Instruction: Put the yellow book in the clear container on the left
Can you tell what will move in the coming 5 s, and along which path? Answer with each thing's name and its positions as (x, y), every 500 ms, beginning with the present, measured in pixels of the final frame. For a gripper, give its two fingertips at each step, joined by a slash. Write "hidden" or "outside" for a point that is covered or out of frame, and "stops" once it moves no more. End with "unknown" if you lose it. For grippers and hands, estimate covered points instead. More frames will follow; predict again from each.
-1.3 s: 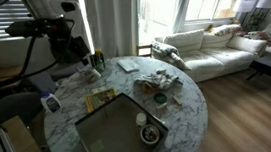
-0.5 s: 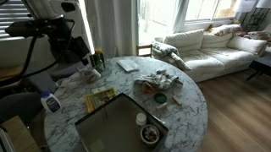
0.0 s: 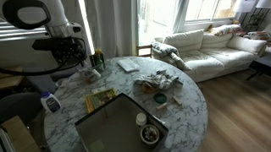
gripper: (83, 66)/(67, 65) (81, 74)/(65, 74) (81, 75)/(65, 75) (84, 85)/(67, 87) (91, 87)/(77, 90) (99, 88)/(86, 92) (101, 91)/(91, 94) (98, 90)/(94, 91) (96, 86)/(92, 87) (105, 85)/(94, 86) (104, 91)/(94, 89)

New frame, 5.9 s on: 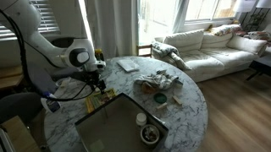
yellow book: (102, 101) (102, 101) (102, 100) (102, 100) (102, 99) (103, 98) (105, 95) (109, 82) (110, 70) (102, 59) (95, 54)
gripper: (103, 94)/(94, 91) (103, 97)/(96, 94) (103, 98)/(97, 96) (103, 99)/(99, 97) (106, 100)/(102, 98) (105, 101)/(104, 100) (107, 95)/(107, 95) (112, 81)/(112, 81) (112, 65)/(112, 65) (103, 51)/(103, 51) (91, 42)/(91, 42)

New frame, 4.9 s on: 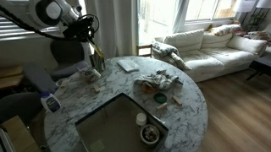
yellow book: (97, 54) (90, 53) (82, 50) (74, 47) (72, 48) (75, 48) (78, 48) (79, 48) (75, 46) (71, 44) (74, 48)
gripper: (94, 44)/(94, 44) (91, 42)/(91, 42) (76, 37)/(76, 37) (74, 35)/(74, 35) (71, 35)/(71, 35) (77, 38)/(76, 38) (81, 39)/(81, 39) (82, 39)/(82, 39) (78, 37)/(78, 37) (77, 32)/(77, 32) (79, 37)/(79, 37)

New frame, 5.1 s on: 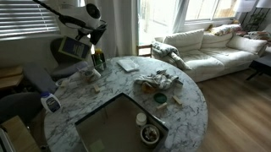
yellow book: (75, 49) (81, 50) (87, 50) (90, 50) (91, 50) (93, 51) (93, 52) (92, 52) (91, 53) stops
gripper: (80, 38)/(80, 38) (86, 41)/(86, 41) (93, 40)/(93, 40) (95, 42)/(95, 42) (96, 44)/(96, 44) (96, 42)/(96, 42) (95, 43)/(95, 43) (95, 42)/(95, 42) (93, 43)/(93, 43) (92, 45)/(91, 45) (95, 47)/(95, 47)

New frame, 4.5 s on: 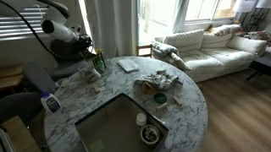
yellow book: (88, 54) (89, 54) (91, 53) (92, 52) (93, 49) (94, 49) (94, 51) (95, 53) (95, 54) stops
gripper: (91, 45)/(91, 45) (95, 47)/(95, 47) (94, 48)/(94, 48) (93, 50)/(93, 50) (95, 49)/(95, 49) (95, 49)/(95, 49) (95, 51)/(95, 51) (96, 52)/(92, 52) (96, 54)/(90, 53) (97, 56)/(90, 55) (95, 54)/(86, 53)

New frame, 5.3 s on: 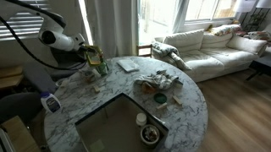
yellow book: (93, 56) (93, 56) (93, 56) (93, 56) (93, 56) (93, 56) (93, 57) (94, 60) (95, 62) stops
gripper: (94, 52)/(85, 50) (93, 50)/(84, 48) (92, 50)/(83, 46) (92, 50)/(83, 46) (89, 48)/(80, 44) (92, 48)/(83, 46) (93, 48)/(85, 46) (94, 49)/(87, 49) (96, 49)/(89, 49) (96, 47)/(89, 46) (95, 40)/(87, 39)

